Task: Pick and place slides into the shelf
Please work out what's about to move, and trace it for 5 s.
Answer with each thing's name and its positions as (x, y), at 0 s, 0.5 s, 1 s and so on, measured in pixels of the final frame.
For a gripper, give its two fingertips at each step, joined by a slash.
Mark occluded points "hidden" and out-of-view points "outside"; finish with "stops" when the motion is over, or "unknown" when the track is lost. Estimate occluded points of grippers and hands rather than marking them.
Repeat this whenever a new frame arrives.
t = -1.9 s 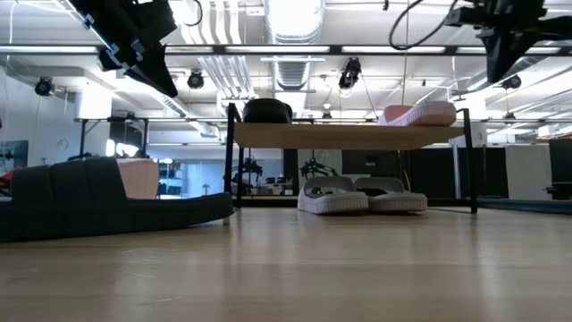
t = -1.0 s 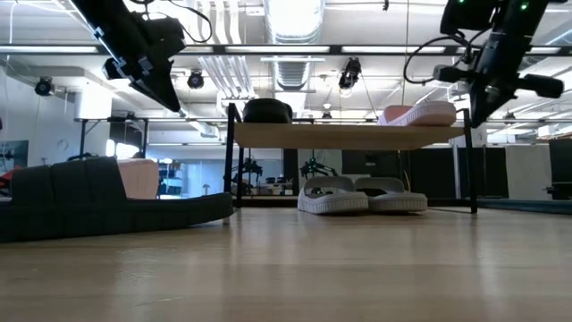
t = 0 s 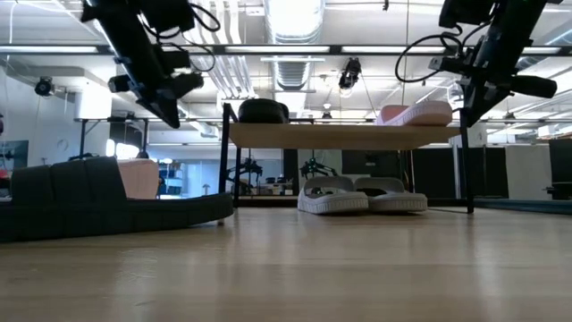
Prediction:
wooden shelf with black metal frame: (347, 157) (350, 157) (353, 157) (356, 157) stops
pink slide sandal: (415, 115) (418, 114) (422, 113) (425, 112) stops
robot's left gripper: (178, 122)/(178, 122) (208, 134)/(208, 134) (230, 142)/(231, 142) (236, 140)/(236, 140) (228, 131)/(229, 131) (233, 125)/(234, 125) (237, 121)/(238, 120) (214, 124)/(215, 124) (179, 75)/(179, 74) (141, 94)/(141, 94) (127, 83)/(127, 82)
robot's right gripper: (465, 126)/(465, 126) (465, 126)/(465, 126) (474, 124)/(474, 124) (478, 114)/(478, 114) (481, 115)/(481, 115) (481, 115)/(481, 115) (481, 115)/(481, 115) (488, 117)/(488, 117) (512, 98)/(512, 98) (480, 58)/(480, 59) (473, 53)/(473, 53)

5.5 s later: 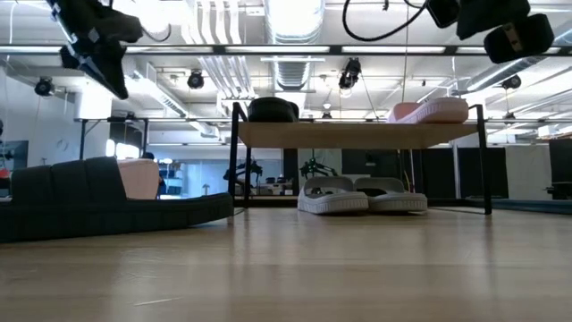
pink slide sandal: (121, 188) (121, 188) (121, 188) (121, 188) (121, 188) (120, 188) (118, 187) (148, 191) (156, 192) (160, 192) (163, 192)
robot's left gripper: (128, 94)/(128, 94) (100, 108)/(102, 107) (84, 134)/(102, 127) (91, 137)/(110, 129) (100, 144)/(119, 135) (103, 149)/(121, 140) (94, 159)/(112, 151) (103, 172)/(119, 162) (144, 158)/(159, 147) (159, 179)/(171, 167) (173, 182)/(184, 169)
robot's right gripper: (462, 38)/(462, 38) (457, 41)/(457, 41) (459, 46)/(459, 46) (456, 51)/(456, 51) (460, 59)/(460, 59) (462, 64)/(462, 64) (477, 73)/(477, 73) (479, 75)/(479, 75) (486, 79)/(486, 79) stops

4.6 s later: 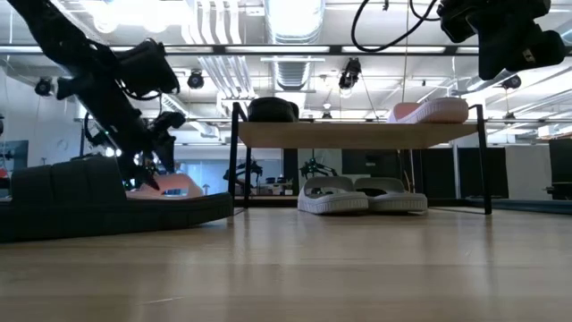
pink slide sandal: (161, 192) (163, 192) (169, 172) (181, 120) (245, 34) (283, 25) (348, 34) (421, 89) (451, 173) (465, 204) (465, 204)
robot's left gripper: (161, 182)/(173, 170) (172, 185)/(182, 172) (177, 180)/(180, 177) (204, 96)/(204, 96) (241, 7)/(241, 7) outside outside (408, 76)/(408, 74) (401, 109)/(403, 81) (341, 47)/(331, 16) (252, 91)/(238, 70)
robot's right gripper: (485, 79)/(485, 79) (486, 80)/(486, 80) (487, 80)/(487, 80) (489, 81)/(489, 81) (434, 63)/(435, 63) (407, 2)/(407, 2) (412, 2)/(412, 2) (425, 8)/(425, 8) (442, 19)/(442, 19) (497, 2)/(502, 6) (523, 27)/(530, 32)

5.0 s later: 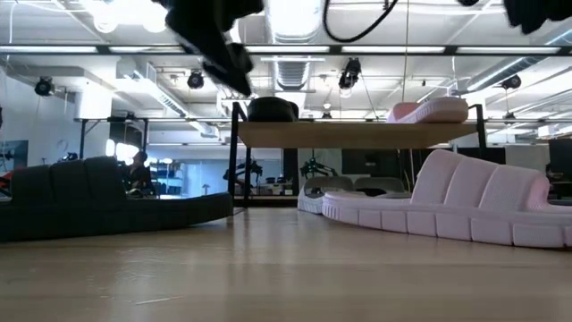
pink slide sandal: (465, 204) (465, 204) (472, 204) (523, 202) (563, 199) (563, 199) (563, 200) (559, 201) (550, 198) (550, 198) (528, 167)
robot's left gripper: (252, 91)/(238, 70) (174, 105)/(161, 84) (162, 108)/(150, 89) (162, 120)/(151, 102) (166, 117)/(154, 99) (170, 114)/(157, 96) (170, 114)/(158, 96) (171, 114)/(158, 96) (172, 113)/(158, 96) (175, 111)/(162, 94) (178, 112)/(167, 97)
robot's right gripper: (523, 27)/(530, 32) (419, 114)/(423, 116) (415, 181)/(419, 182) outside (555, 86)/(558, 87) outside outside outside (570, 163)/outside (534, 179)/(531, 160) (532, 177)/(532, 176)

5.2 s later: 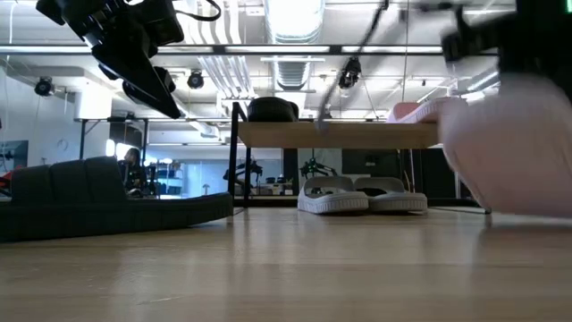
pink slide sandal: (514, 148) (390, 7) (376, 48) (362, 88) (371, 102) (385, 109) (388, 111) (387, 111) (387, 112) (387, 112) (398, 112)
wooden shelf with black metal frame: (360, 157) (360, 157) (360, 157) (360, 157) (363, 157) (367, 157) (368, 157) (368, 157) (368, 157) (368, 157) (379, 157)
pink slide sandal: (429, 112) (429, 112) (429, 112) (429, 112) (431, 112) (434, 112) (434, 112) (434, 112) (434, 112) (434, 112) (447, 112)
robot's left gripper: (178, 112)/(167, 97) (185, 110)/(177, 95) (203, 98)/(206, 82) (212, 88)/(219, 71) (214, 85)/(222, 69) (213, 86)/(222, 71) (213, 86)/(222, 71) (218, 77)/(227, 59) (255, 19)/outside (266, 24)/(271, 5) (258, 26)/(263, 8)
robot's right gripper: (516, 153)/(516, 153) outside (355, 44)/(355, 44) (349, 91)/(349, 91) (355, 103)/(354, 103) (370, 118)/(370, 118) (382, 110)/(377, 106) (392, 83)/(392, 79) (364, 80)/(364, 80) (342, 113)/(342, 113) (355, 124)/(355, 124)

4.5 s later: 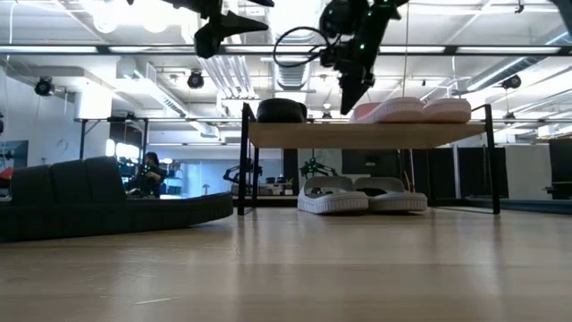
pink slide sandal: (387, 112) (398, 112) (403, 112) stops
black slide sandal: (100, 204) (100, 204) (100, 204) (100, 204) (100, 204) (100, 204) (100, 204) (302, 204) stops
wooden shelf with black metal frame: (368, 157) (379, 157) (384, 157) stops
pink slide sandal: (434, 112) (447, 112) (452, 112) stops
robot's left gripper: (266, 24)/(271, 5) (258, 26)/(263, 8) (258, 29)/(264, 10) (214, 51)/(216, 34) (130, 84)/(138, 65) (60, 148)/(72, 138) (27, 197)/(32, 197) (158, 167)/(154, 134) (63, 175)/(48, 151) (82, 50)/(70, 13) (60, 32)/outside
robot's right gripper: (342, 113)/(342, 113) (355, 124)/(355, 124) (351, 116)/(351, 116) (358, 75)/(358, 75) (359, 44)/(359, 44) (369, 21)/(369, 21) (378, 7)/(378, 7) (393, 14)/(393, 14) (408, 5)/(408, 5) (348, 65)/(348, 80) (311, 97)/(311, 131)

